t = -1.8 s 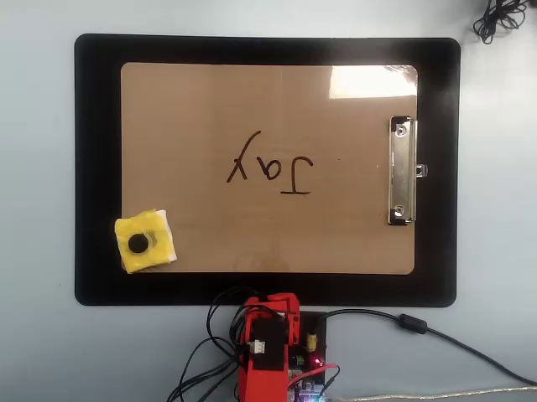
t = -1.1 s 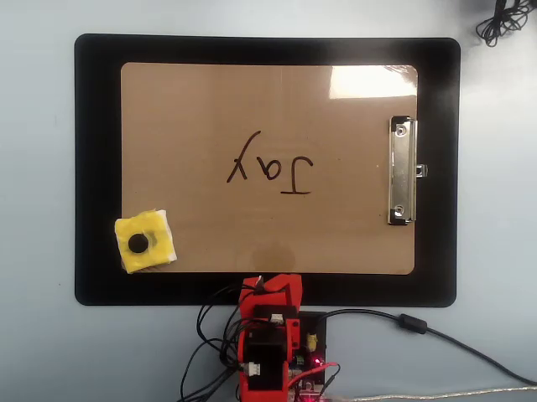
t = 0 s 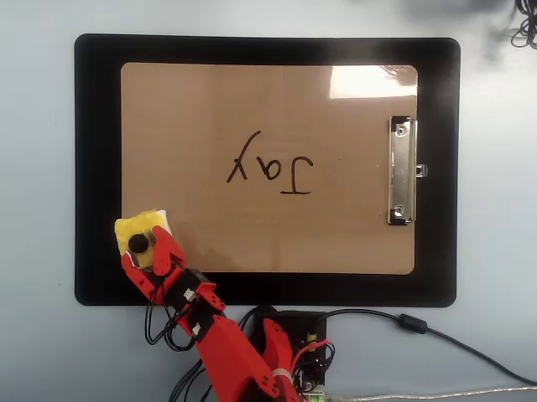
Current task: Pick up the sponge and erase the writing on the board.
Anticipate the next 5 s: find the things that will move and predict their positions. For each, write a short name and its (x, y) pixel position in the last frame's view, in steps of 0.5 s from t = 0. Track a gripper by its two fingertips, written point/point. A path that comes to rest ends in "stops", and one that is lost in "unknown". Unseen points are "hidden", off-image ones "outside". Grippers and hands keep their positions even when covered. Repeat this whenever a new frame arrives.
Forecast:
yellow sponge with black knob: (145, 241) (146, 241) (158, 238) (213, 225) (267, 212) (310, 204) (302, 213) (294, 222) (291, 222) (295, 209) (303, 216)
red robot gripper: (125, 258)/(157, 229) (127, 249)/(149, 225) (140, 238)/(156, 221) (199, 220)/(217, 211) (257, 202)/(278, 201) (302, 188)/(325, 194) (296, 195)/(316, 200) (289, 202)/(307, 206) (287, 200)/(304, 204) (290, 186)/(307, 190) (301, 193)/(317, 198)

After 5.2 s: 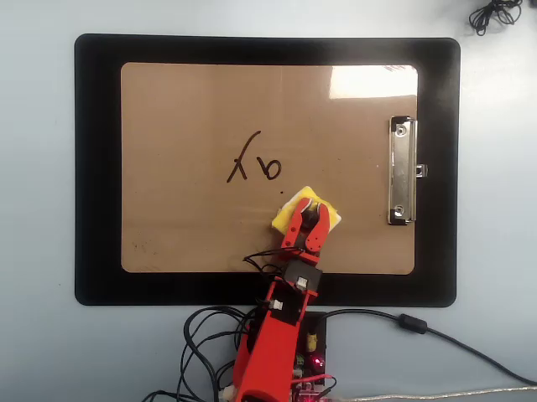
yellow sponge with black knob: (306, 220) (307, 166) (270, 170) (267, 214) (269, 151) (281, 183) (274, 216) (258, 128) (237, 171) (243, 209) (231, 205)
red robot gripper: (306, 199)/(322, 204) (305, 143)/(321, 147) (262, 147)/(279, 147) (260, 193)/(276, 193) (262, 129)/(279, 129) (275, 160)/(292, 162) (267, 195)/(283, 197) (248, 106)/(265, 105) (225, 149)/(243, 147) (231, 190)/(248, 188) (218, 185)/(236, 182)

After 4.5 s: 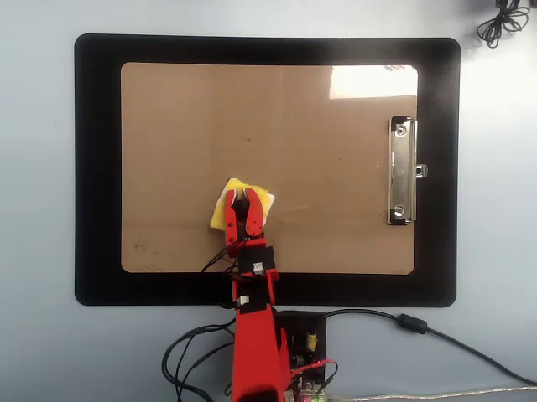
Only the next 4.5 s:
yellow sponge with black knob: (243, 209) (231, 205) (220, 200) (206, 199) (179, 211) (151, 223) (140, 228) stops
red robot gripper: (231, 190)/(248, 188) (218, 185)/(236, 182) (206, 180)/(224, 176) (189, 179)/(209, 174) (158, 195)/(184, 184) (126, 211)/(159, 194) (180, 245)/(204, 234) (252, 285)/(263, 283) (258, 302)/(268, 301) (258, 302)/(268, 301)

